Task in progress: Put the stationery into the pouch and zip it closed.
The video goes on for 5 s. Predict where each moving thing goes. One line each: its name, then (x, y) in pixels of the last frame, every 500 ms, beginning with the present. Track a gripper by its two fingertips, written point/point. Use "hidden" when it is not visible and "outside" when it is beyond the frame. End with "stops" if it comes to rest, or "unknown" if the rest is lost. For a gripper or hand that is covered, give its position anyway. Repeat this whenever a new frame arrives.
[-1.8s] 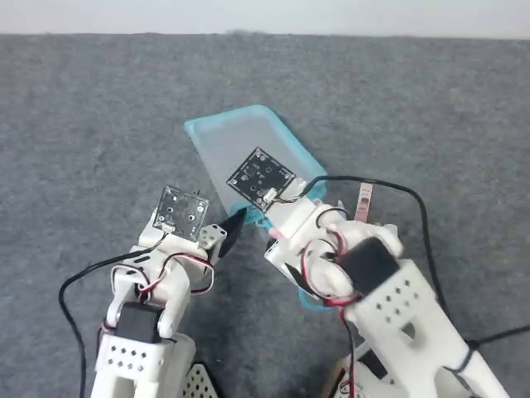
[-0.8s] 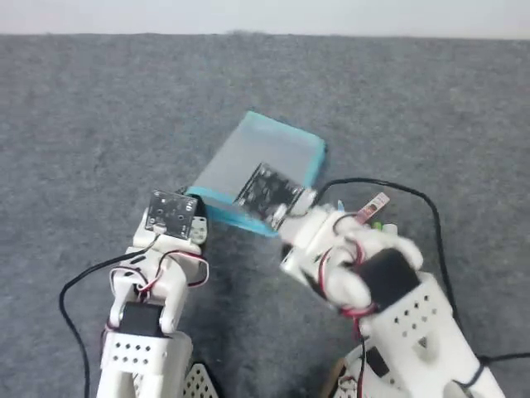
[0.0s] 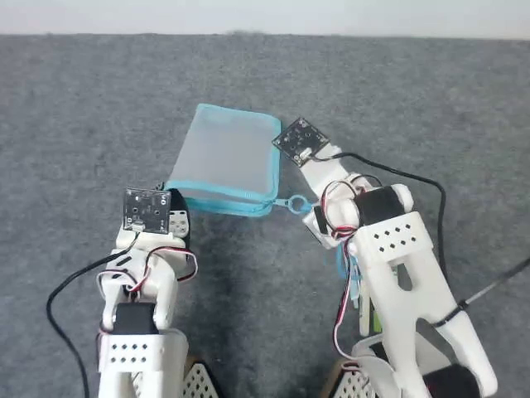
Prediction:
blue mesh zipper pouch: (228, 161) (215, 163) (215, 163) (215, 163) (222, 162) (240, 159) (247, 157) (238, 156) (233, 156) (231, 157) (229, 159)
green and white glue stick: (390, 255) (390, 255) (390, 255) (388, 245) (365, 236) (312, 230) (280, 226) hidden hidden hidden (258, 170)
left gripper: (162, 182)/(171, 188) (151, 183)/(158, 188) (151, 183)/(158, 188) (151, 183)/(158, 188) (161, 184)/(169, 189) (188, 187)/(196, 192) (205, 189)/(213, 195) (206, 191)/(215, 196) (200, 191)/(209, 196) (190, 191)/(197, 196) (179, 190)/(186, 196)
right gripper: (309, 209)/(316, 204) (358, 221)/(373, 217) (379, 245)/(401, 242) (380, 238)/(397, 236) (358, 233)/(373, 229) (304, 228)/(317, 222) (268, 214)/(280, 206) (259, 184)/(272, 177) (279, 193)/(293, 187) (318, 226)/(333, 222) (357, 260)/(374, 257)

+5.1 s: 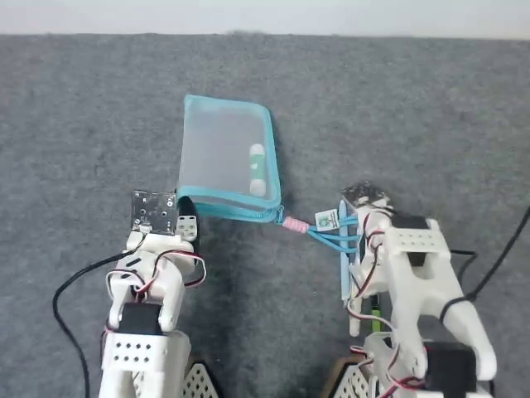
blue mesh zipper pouch: (229, 159) (229, 159) (229, 159) (229, 159) (231, 158) (233, 156) (233, 156) (242, 156) (227, 151) (233, 154) (237, 156)
green and white glue stick: (258, 170) (258, 170) (258, 170) (258, 170) (260, 169) (263, 167) (263, 167) hidden hidden hidden (267, 158)
green and black pen: (374, 276) (387, 260) (399, 243) (412, 227) (357, 231) (301, 235) (284, 240) (272, 188) (263, 153) (255, 146) (250, 142)
left gripper: (176, 190)/(184, 196) (176, 190)/(184, 196) (176, 190)/(184, 196) (176, 190)/(184, 196) (181, 189)/(188, 195) (185, 187)/(193, 194) (185, 187)/(193, 194) (208, 191)/(216, 196) (207, 191)/(216, 196) (200, 189)/(208, 195) (195, 188)/(204, 194)
right gripper: (364, 267)/(382, 264) (378, 254)/(393, 251) (392, 242)/(405, 238) (406, 229)/(417, 226) (352, 235)/(361, 229) (298, 240)/(306, 233) (279, 240)/(287, 233) (267, 191)/(277, 184) (260, 168)/(275, 162) (313, 186)/(330, 181) (363, 202)/(381, 198)

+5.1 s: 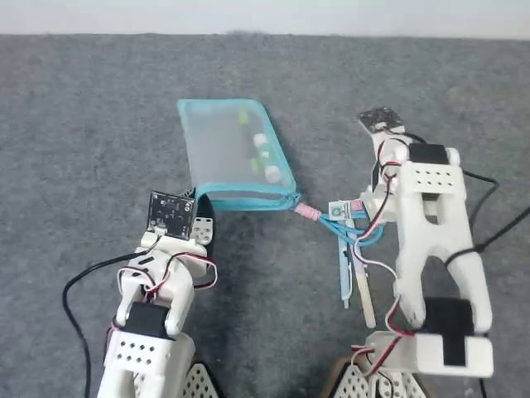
pink pencil lead case: (368, 201) (368, 201) (368, 201) (368, 201) (370, 201) (374, 201) hidden hidden hidden hidden (398, 197)
right gripper: (373, 205)/(390, 201) (364, 189)/(384, 192) (372, 192)/(389, 197) (383, 192)/(400, 197) (371, 192)/(387, 196) (370, 198)/(383, 200) (381, 180)/(395, 181) (384, 182)/(398, 183) (389, 205)/(405, 202) (389, 202)/(407, 198) (389, 196)/(405, 192)

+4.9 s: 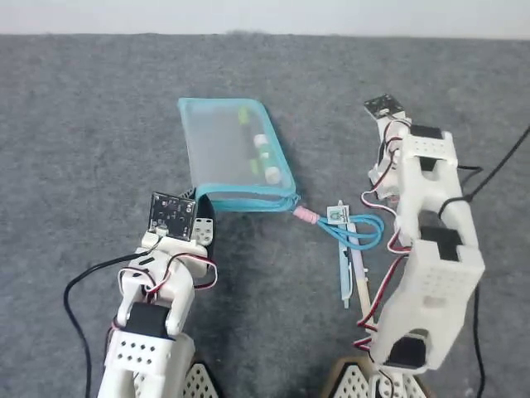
blue mesh zipper pouch: (237, 156) (237, 156) (237, 156) (237, 156) (223, 152) (216, 149) (223, 151) stops
green and white glue stick: (267, 158) (267, 158) hidden hidden hidden hidden (238, 132) stops
green and black pen: (250, 142) (250, 142) (250, 142) (250, 142) hidden hidden (227, 139) stops
pink pencil lead case: (397, 197) (402, 196) hidden hidden hidden (206, 158) (210, 130) (211, 124) stops
lilac and cream pen: (359, 269) (359, 269) (359, 269) (359, 269) (359, 269) hidden (359, 269) (359, 269) (371, 264) (412, 225) (413, 225)
right gripper: (388, 197)/(404, 192) (394, 196)/(407, 192) (344, 200)/(355, 194) (279, 205)/(290, 198) (238, 183)/(248, 176) (221, 170)/(236, 160) (307, 186)/(324, 180) (341, 244)/(359, 239) (362, 262)/(376, 259) (406, 215)/(416, 213) (405, 213)/(416, 210)

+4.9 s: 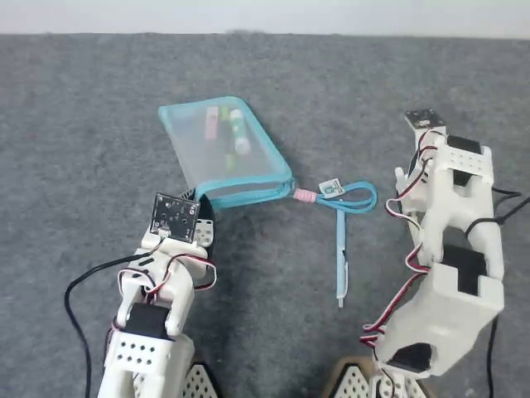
lilac and cream pen: (413, 225) (413, 225) (358, 231) (303, 237) (287, 226) hidden (211, 154) stops
light blue pen: (341, 254) (341, 254) (341, 254) (341, 254) (341, 254) (341, 254) hidden (341, 254) (343, 254) (357, 250) (394, 229)
right gripper: (405, 211)/(416, 208) (405, 221)/(416, 217) (353, 231)/(363, 225) (301, 241)/(310, 233) (268, 216)/(276, 209) (225, 183)/(236, 176) (251, 164)/(266, 156) (319, 198)/(336, 192) (334, 245)/(350, 241) (351, 250)/(363, 247) (389, 229)/(399, 225)

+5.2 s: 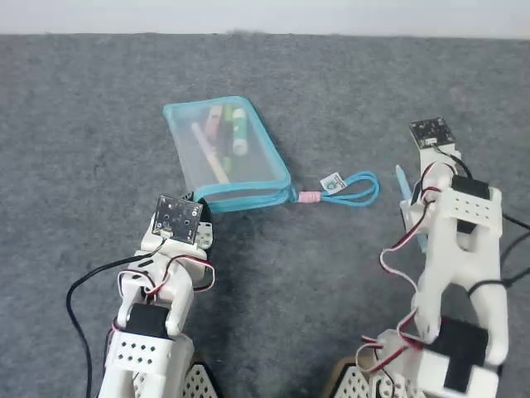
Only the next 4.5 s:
lilac and cream pen: (210, 154) (210, 154) (210, 154) (210, 154) (212, 154) (212, 153) (210, 153) (202, 150) (193, 145) (193, 145)
light blue pen: (413, 216) (418, 221) (421, 221) (419, 223) (308, 226) (276, 202) (253, 166) (235, 163) (232, 177) (232, 177)
left gripper: (194, 192)/(202, 198) (194, 192)/(202, 198) (194, 192)/(202, 198) (194, 192)/(202, 198) (198, 192)/(206, 198) (199, 192)/(208, 198) (199, 192)/(208, 198) (193, 192)/(201, 197) (181, 192)/(190, 197) (182, 192)/(190, 197)
right gripper: (408, 216)/(418, 212) (415, 226)/(425, 222) (422, 235)/(432, 231) (418, 235)/(428, 232) (319, 241)/(327, 234) (279, 211)/(287, 204) (248, 172)/(260, 165) (236, 169)/(253, 160) (253, 178)/(270, 167) (267, 235)/(279, 225)

